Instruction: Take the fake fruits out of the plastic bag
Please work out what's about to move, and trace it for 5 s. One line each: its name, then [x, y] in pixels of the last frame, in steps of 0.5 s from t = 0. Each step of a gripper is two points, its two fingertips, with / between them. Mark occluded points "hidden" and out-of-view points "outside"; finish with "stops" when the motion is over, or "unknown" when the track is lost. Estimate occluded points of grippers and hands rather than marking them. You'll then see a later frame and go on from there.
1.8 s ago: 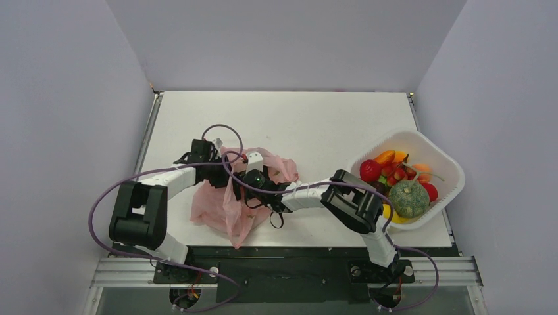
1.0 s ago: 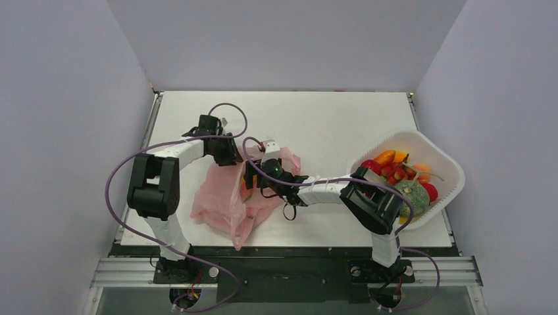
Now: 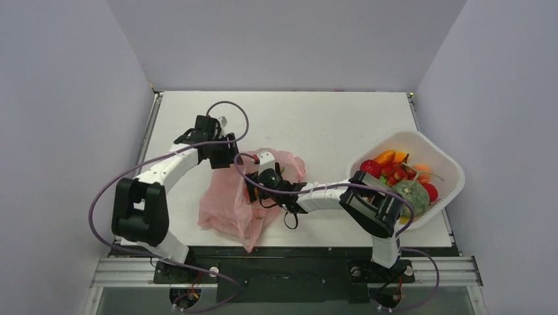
pink plastic bag: [246, 195] [247, 194] [248, 193] [250, 193] [251, 193] [251, 193] [251, 193] [251, 193] [251, 192] [251, 189] [254, 188]
yellow lemon: [259, 189] hidden [269, 177] [335, 162] [381, 152] hidden [384, 181] stops
robot's left gripper: [230, 166]/[242, 163] [216, 174]/[231, 171] [211, 191]/[227, 190] [212, 190]/[229, 190] [214, 191]/[231, 192] [216, 192]/[232, 194] [217, 192]/[234, 194] [223, 181]/[240, 180] [241, 152]/[253, 148] [247, 153]/[259, 152] [252, 155]/[263, 153]
robot's right gripper: [249, 189]/[267, 181] [252, 183]/[265, 177] [265, 185]/[280, 178] [305, 174]/[323, 170] [378, 156]/[396, 164] [383, 175]/[399, 185] [375, 169]/[400, 181] [317, 171]/[334, 170] [274, 187]/[286, 185] [261, 176]/[271, 175] [271, 162]/[288, 163]

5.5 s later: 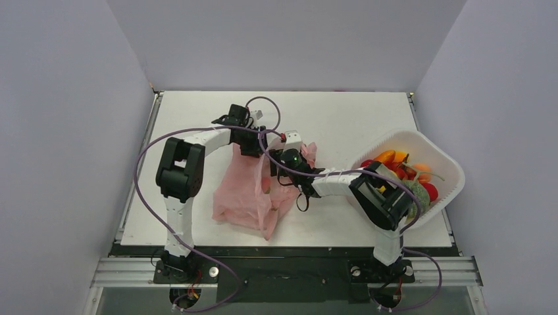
pink plastic bag: [259, 187] [269, 183] [272, 181] [270, 184] [241, 195] [237, 196] [240, 196] stops
robot's left gripper: [259, 156]/[270, 155] [261, 157]/[272, 156] [262, 157]/[272, 156] [254, 157]/[267, 158] [249, 144]/[262, 143] [263, 151]/[275, 151] [270, 170]/[282, 171] [274, 173]/[285, 173] [276, 172]/[286, 172] [273, 170]/[284, 171] [267, 168]/[278, 169]
robot's right gripper: [273, 163]/[292, 159] [271, 161]/[288, 154] [276, 160]/[278, 159] [278, 170]/[280, 169] [232, 190]/[236, 188] [265, 196]/[273, 192] [265, 192]/[276, 188] [267, 182]/[288, 178] [263, 176]/[283, 173] [270, 178]/[275, 177] [264, 180]/[276, 177]

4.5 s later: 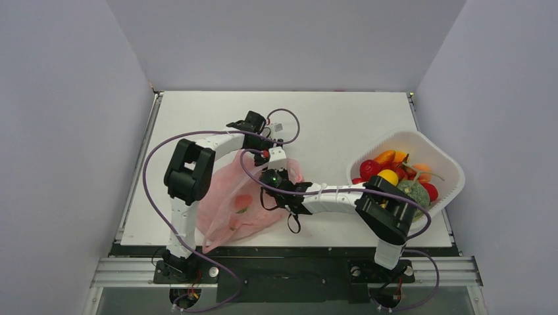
pink plastic bag: [242, 196] [242, 196] [242, 196] [243, 196] [253, 205] [259, 206] [261, 198] [260, 189] stops
robot's left gripper: [273, 171]/[284, 171] [267, 168]/[278, 168] [271, 172]/[282, 172] [273, 172]/[283, 171] [268, 169]/[279, 170] [240, 142]/[255, 142] [216, 168]/[234, 169] [205, 184]/[224, 186] [207, 191]/[226, 193] [209, 190]/[227, 193] [198, 171]/[217, 176]
robot's right gripper: [269, 178]/[276, 177] [265, 180]/[276, 177] [261, 183]/[279, 178] [260, 180]/[278, 176] [262, 182]/[278, 176] [271, 192]/[287, 186] [264, 169]/[280, 165] [287, 143]/[304, 141] [367, 155]/[388, 160] [364, 168]/[386, 174] [369, 163]/[393, 170]

